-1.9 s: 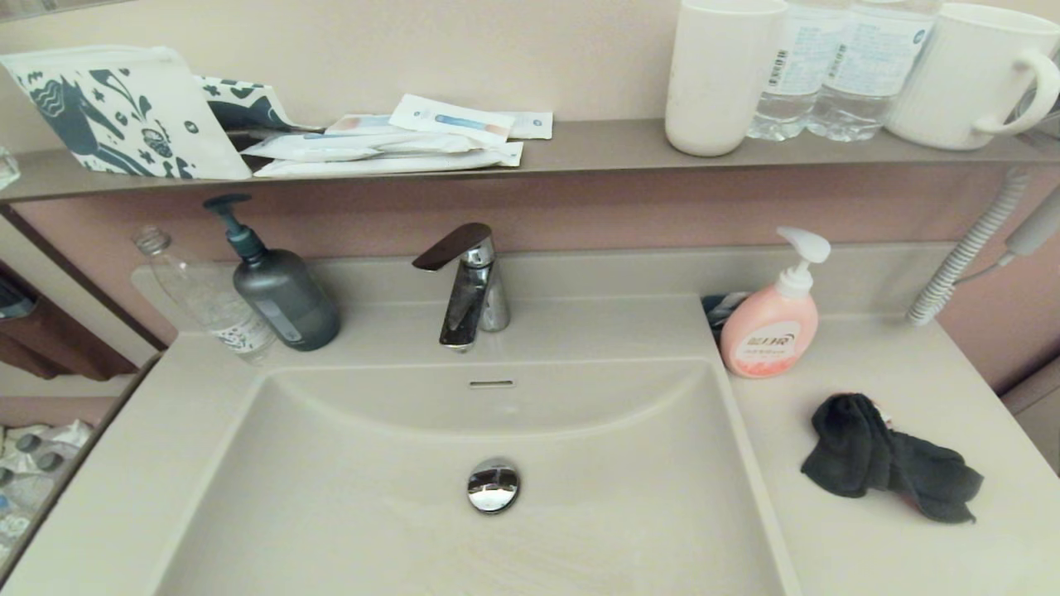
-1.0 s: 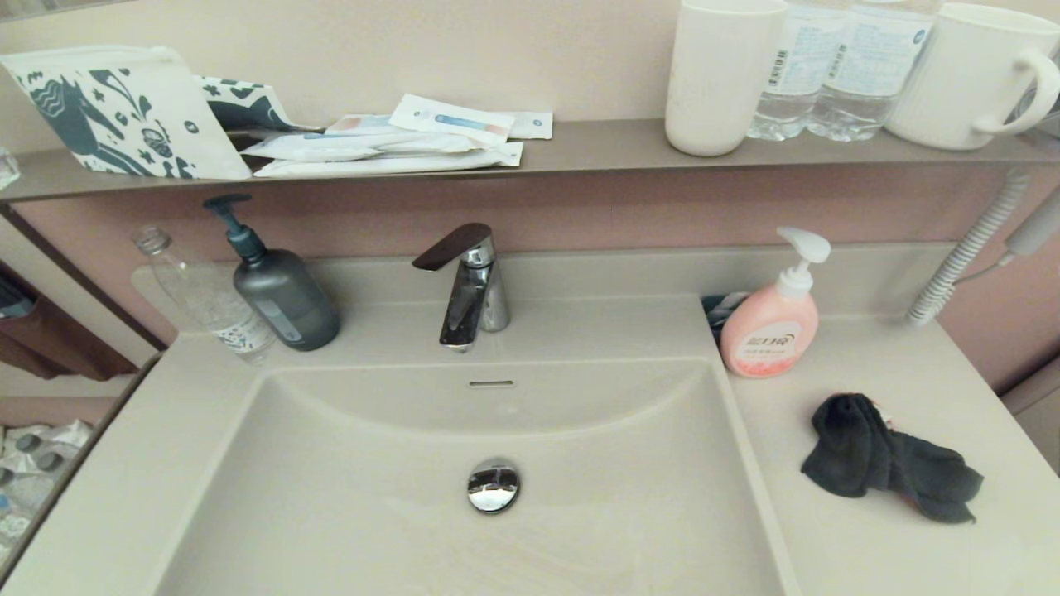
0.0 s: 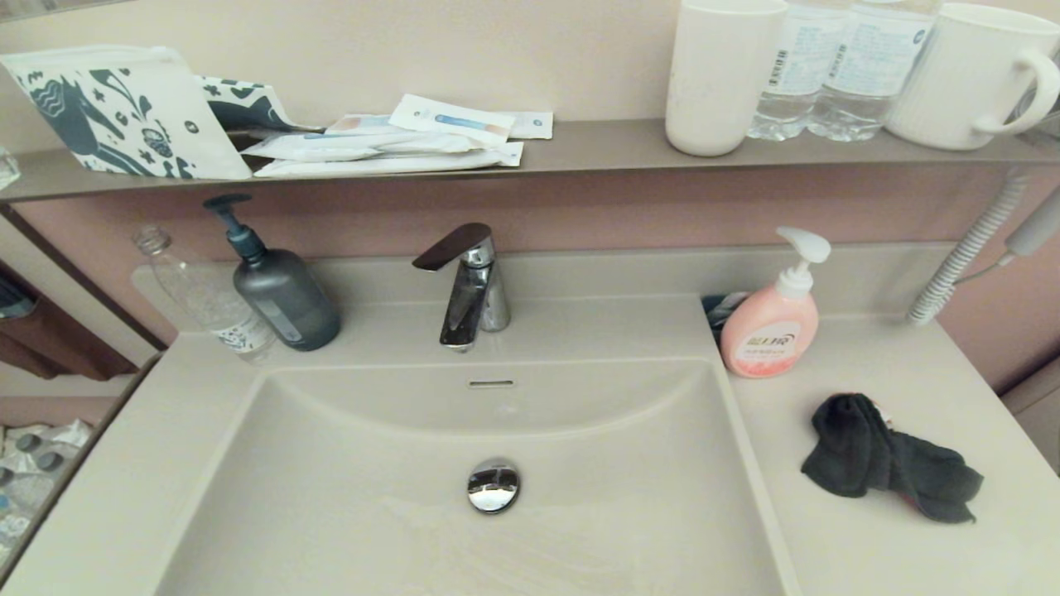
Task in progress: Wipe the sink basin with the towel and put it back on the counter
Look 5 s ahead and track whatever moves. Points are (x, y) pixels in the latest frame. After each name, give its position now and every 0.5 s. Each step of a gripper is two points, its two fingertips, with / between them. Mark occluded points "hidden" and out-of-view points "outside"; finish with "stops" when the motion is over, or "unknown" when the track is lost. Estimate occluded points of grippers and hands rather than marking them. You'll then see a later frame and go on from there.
robot's left gripper: outside (142, 482)/(143, 483) (300, 361)/(302, 361) (397, 307)/(399, 307) (430, 291)/(432, 291) (440, 287)/(442, 287) (439, 266)/(440, 266) (431, 251)/(432, 251) (428, 245)/(430, 245) (412, 237)/(413, 237) (420, 227)/(421, 227)

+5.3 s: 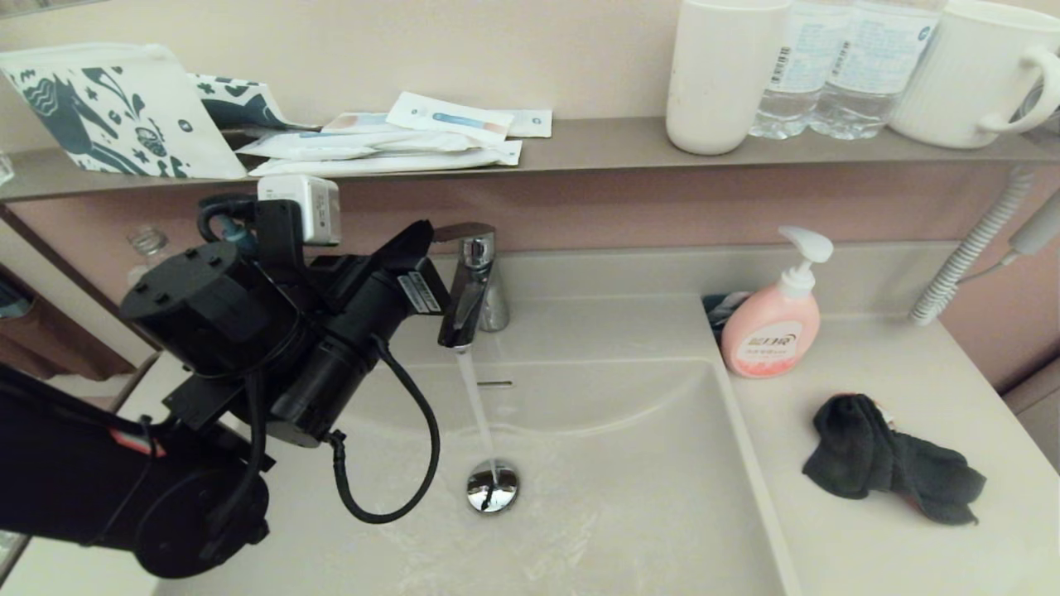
robot's left gripper: (431, 227)/(433, 227) (452, 262)/(454, 262) (429, 263)/(430, 264) (430, 225)/(432, 225) (443, 237)/(444, 238) (446, 258)/(448, 258) (397, 263)/(399, 264) (313, 356)/(315, 357) (91, 397)/(93, 397) outside outside

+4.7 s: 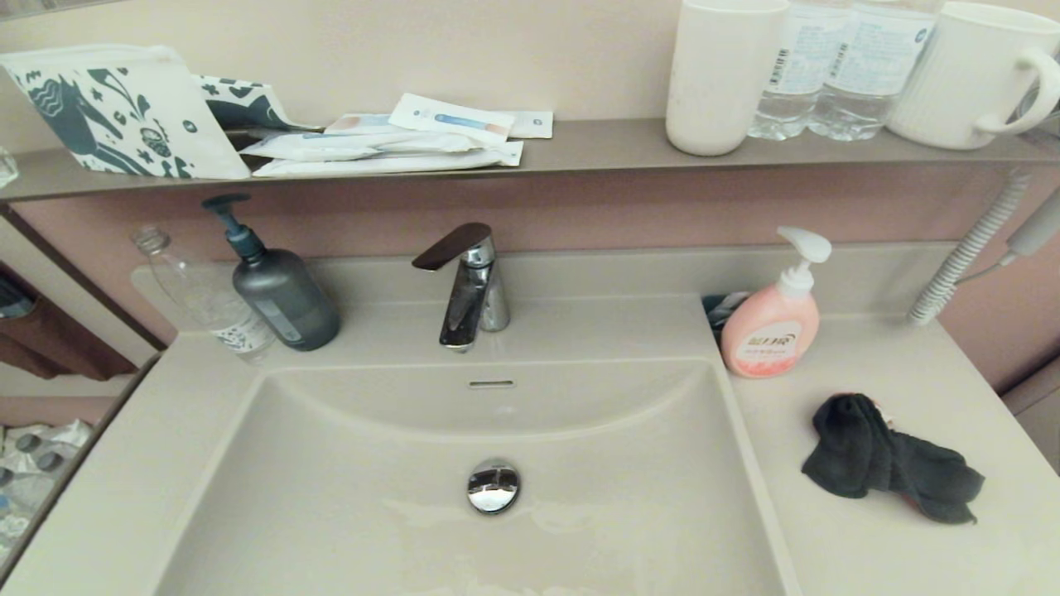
robot's right gripper: outside outside outside outside outside outside outside outside (989, 461)/(991, 461) (974, 463)/(975, 462) (940, 491)/(966, 470)

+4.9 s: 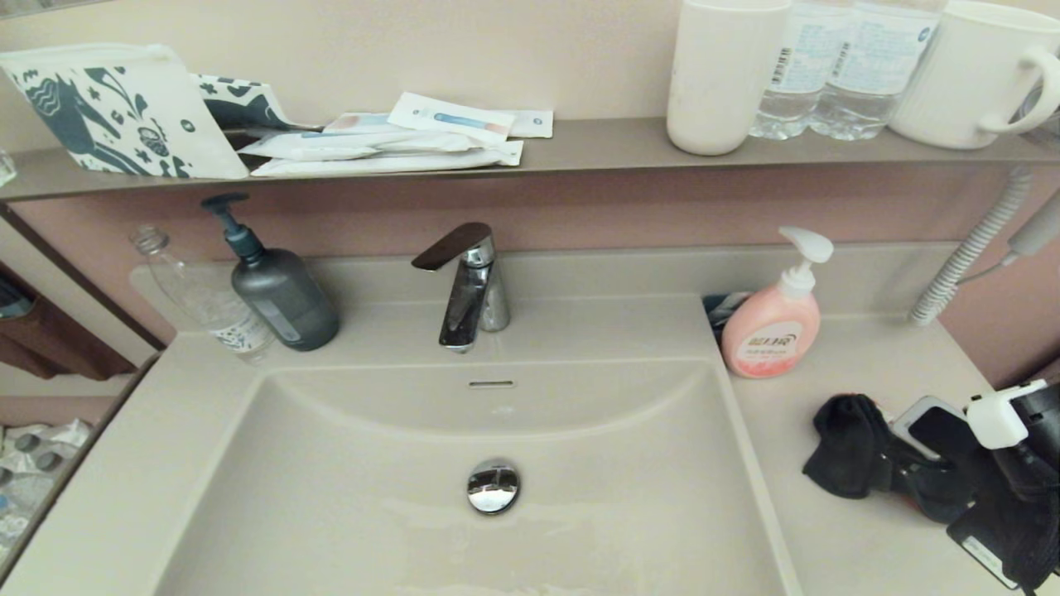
black and red towel: (889, 459) (889, 459) (889, 459) (889, 459) (879, 453) (876, 449) (879, 443) (847, 441) (733, 473) (626, 505) hidden
robot's right gripper: (962, 485)/(972, 477) (906, 506)/(959, 461) (864, 499)/(928, 443) (851, 474)/(921, 418) (828, 453)/(880, 419) (837, 432)/(843, 429) (859, 418)/(866, 416) (840, 392)/(847, 392) (696, 426)/(705, 425) (582, 494)/(591, 493) (629, 557)/(638, 556)

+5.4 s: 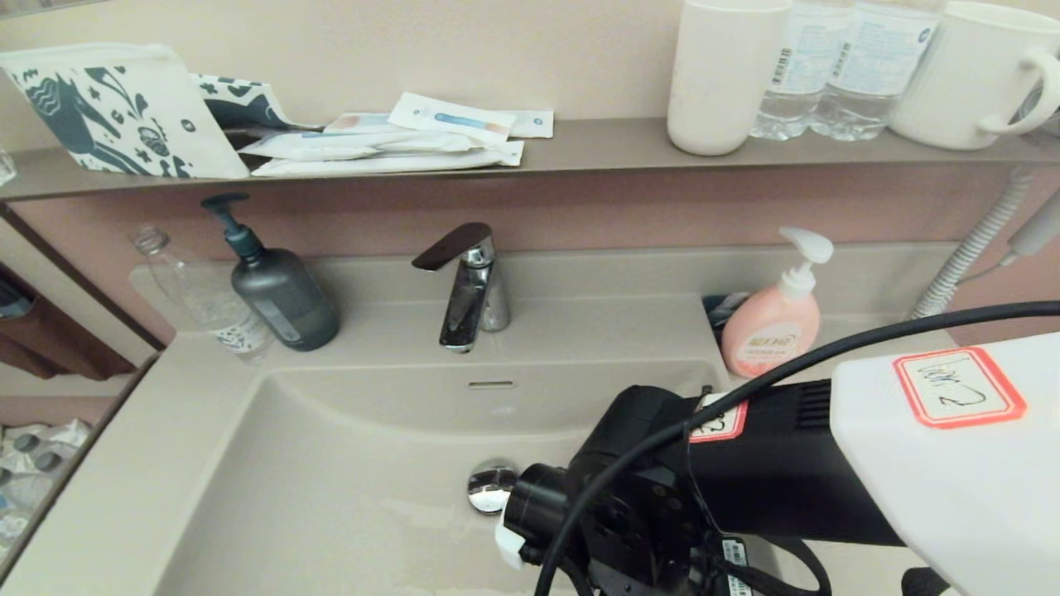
black and red towel: hidden hidden hidden hidden hidden hidden (431, 565) (478, 562) (569, 560) (640, 552) hidden
robot's right gripper: (667, 578)/(676, 578) (626, 589)/(634, 590) (580, 586)/(587, 587) (531, 588)/(538, 588) (469, 574)/(476, 574) (403, 549)/(411, 550) (385, 552)/(394, 553) (483, 549)/(491, 549) (576, 545)/(583, 546) (637, 540)/(645, 539) (683, 548)/(692, 548)

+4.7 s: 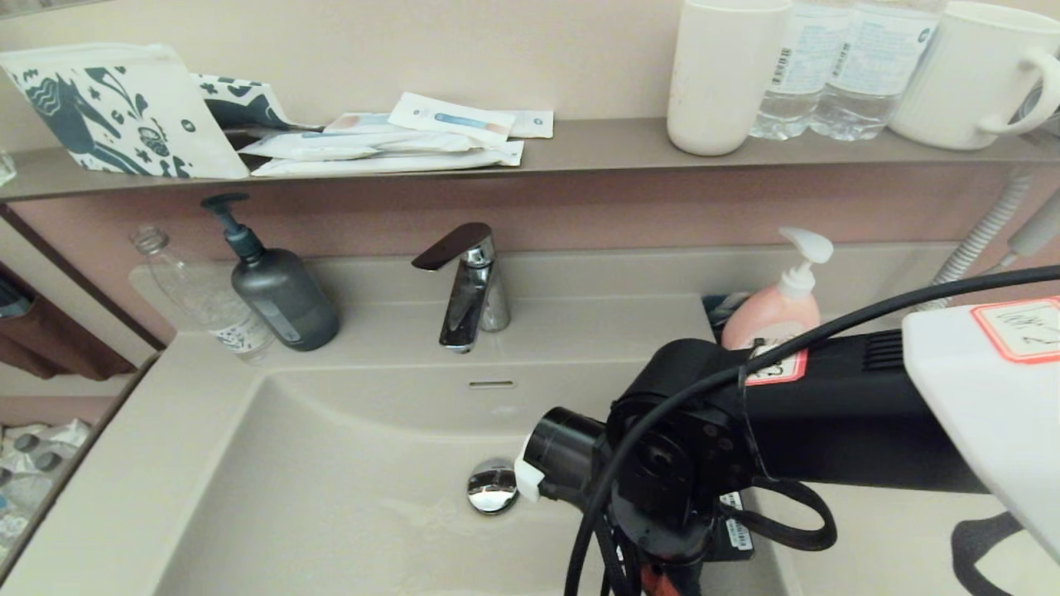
black and red towel: (669, 548) hidden hidden hidden hidden hidden hidden hidden (452, 536) (441, 526) (442, 516)
robot's right gripper: (658, 533)/(667, 533) (681, 572)/(690, 572) (633, 587)/(641, 588) (579, 582)/(586, 583) (542, 577)/(549, 578) (487, 572)/(494, 572) (446, 541)/(454, 541) (432, 520)/(439, 520) (427, 492)/(435, 493) (431, 472)/(438, 472) (443, 459)/(450, 458)

